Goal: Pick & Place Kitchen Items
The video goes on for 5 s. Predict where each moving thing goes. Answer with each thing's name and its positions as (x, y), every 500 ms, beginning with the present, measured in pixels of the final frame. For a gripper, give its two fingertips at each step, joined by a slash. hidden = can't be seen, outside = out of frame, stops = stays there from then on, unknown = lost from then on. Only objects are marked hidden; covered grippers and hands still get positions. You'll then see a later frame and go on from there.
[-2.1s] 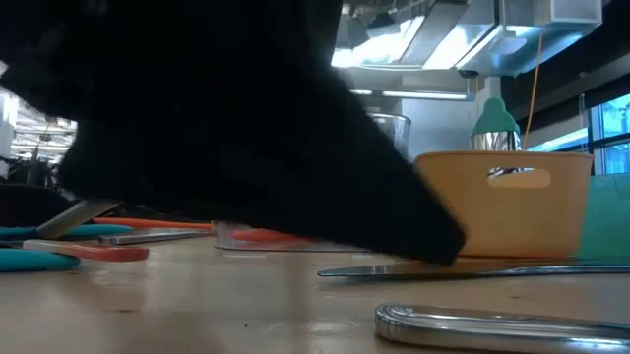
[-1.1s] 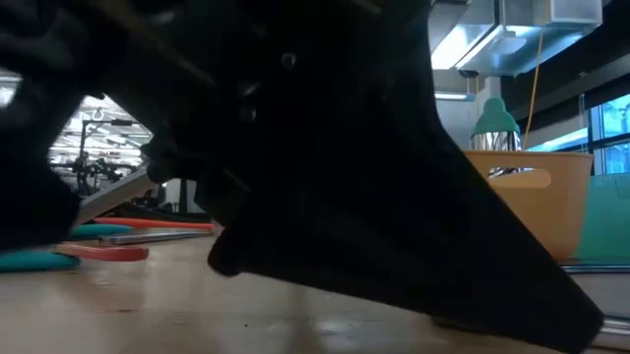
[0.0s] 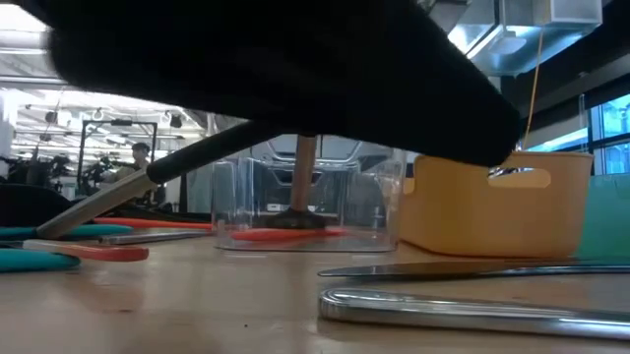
silver table knife with ridged handle: (532, 318) (532, 317) (532, 317) (528, 315) (523, 319) (511, 327) (502, 332) (502, 332) (502, 330) (503, 326) (505, 318)
left gripper: (512, 146)/(458, 138) (521, 207)/(461, 194) (523, 270)/(458, 254) (503, 293)/(443, 274) (503, 305)/(434, 279) (514, 246)/(436, 229) (504, 227)/(427, 213) (467, 307)/(403, 278) (461, 321)/(400, 285) (454, 325)/(399, 289) (445, 310)/(399, 285)
right gripper: outside outside outside (628, 254)/(617, 243) (622, 275)/(607, 262) (620, 282)/(603, 267) (619, 255)/(601, 241) (618, 203)/(603, 189) (625, 198)/(612, 183) (628, 209)/(616, 193) (626, 253)/(611, 236)

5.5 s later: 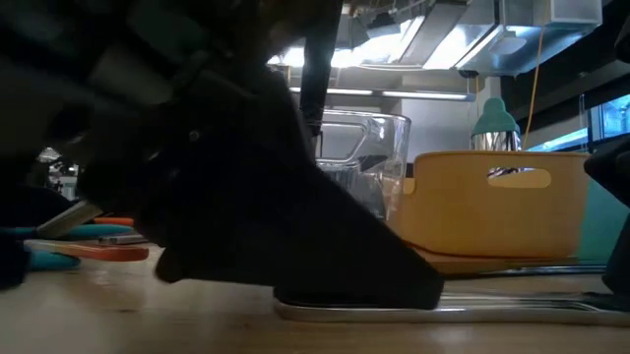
silver table knife with ridged handle: (507, 309) (502, 307) (502, 310) (502, 305) (499, 301) (494, 303) (492, 304) (480, 295) (471, 274) (473, 262) (485, 280)
left gripper: (436, 295)/(399, 280) (423, 301)/(400, 286) (433, 313)/(408, 295) (430, 307)/(408, 292) (424, 302)/(406, 290) (411, 304)/(397, 290) (405, 305)/(392, 290) (386, 299)/(376, 276) (381, 279)/(371, 256) (386, 254)/(376, 237) (379, 232)/(371, 216)
right gripper: (624, 300)/(604, 282) (623, 299)/(604, 282) (622, 297)/(603, 281) (622, 297)/(603, 281) (622, 299)/(603, 281) (622, 301)/(602, 281) (622, 302)/(602, 281) (615, 304)/(593, 282) (607, 301)/(585, 281) (602, 299)/(580, 280) (606, 308)/(585, 285)

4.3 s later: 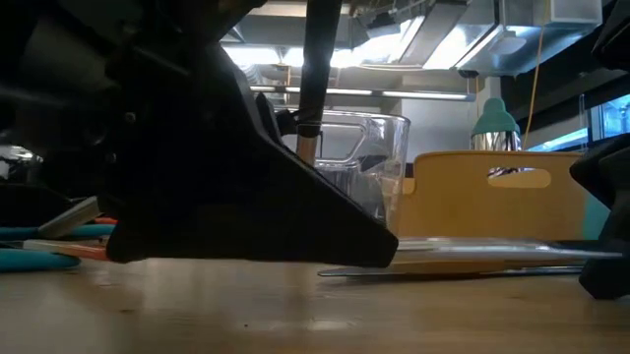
silver table knife with ridged handle: (468, 250) (482, 281) (487, 279) (490, 276) (495, 251) (461, 196) (438, 141) (425, 155) (374, 197) hidden hidden
black-handled steel utensil: (310, 118) (310, 118) (310, 118) (310, 118) (312, 118) (319, 118) (324, 119) stops
left gripper: (392, 253)/(379, 238) (378, 256)/(372, 236) (394, 199)/(373, 188) (444, 141)/(394, 138) (449, 57)/(416, 84) (454, 88)/(413, 103) (435, 144)/(389, 129) (395, 185)/(375, 162) (331, 226)/(320, 199) outside outside
right gripper: (602, 295)/(583, 278) (600, 305)/(577, 282) (613, 311)/(594, 287) (620, 303)/(605, 280) (620, 266)/(611, 247) (582, 224)/(574, 213) (560, 168)/(568, 172) (551, 143)/(551, 149) (537, 34)/(494, 47) outside outside

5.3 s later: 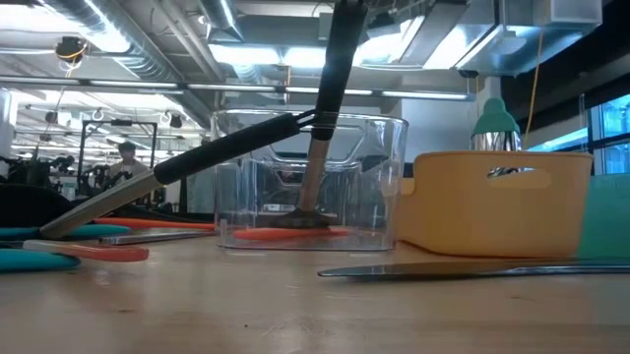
silver table knife with ridged handle: hidden hidden hidden hidden hidden hidden hidden (264, 3) (263, 4) (271, 5) (313, 14)

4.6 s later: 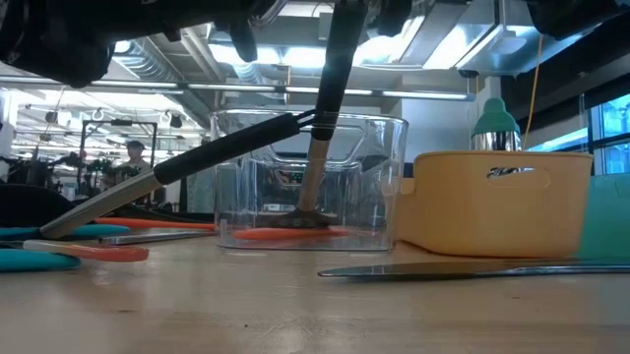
silver table knife with ridged handle: (273, 5) (323, 16) (380, 35) (450, 94) (487, 165) (487, 171) (486, 184) (482, 195) (487, 189) (512, 160) (536, 131)
right gripper: outside outside outside (426, 90)/(439, 83) (446, 160)/(458, 153) (449, 169)/(461, 163) (449, 185)/(460, 178) (443, 190)/(455, 184) (446, 186)/(458, 180) (475, 167)/(486, 159) (504, 149)/(514, 138)

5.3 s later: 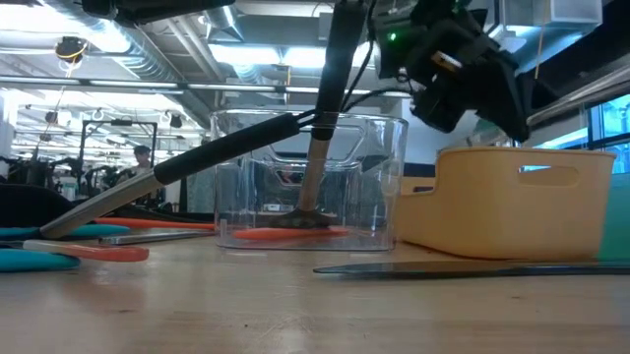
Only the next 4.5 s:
silver table knife with ridged handle: (551, 114) (546, 150) (537, 176) (528, 179) stops
right gripper: (522, 138)/(531, 126) (522, 174)/(534, 161) (508, 179)/(526, 167) (448, 142)/(480, 116) (374, 55)/(406, 54) outside outside outside outside (593, 187)/(620, 190)

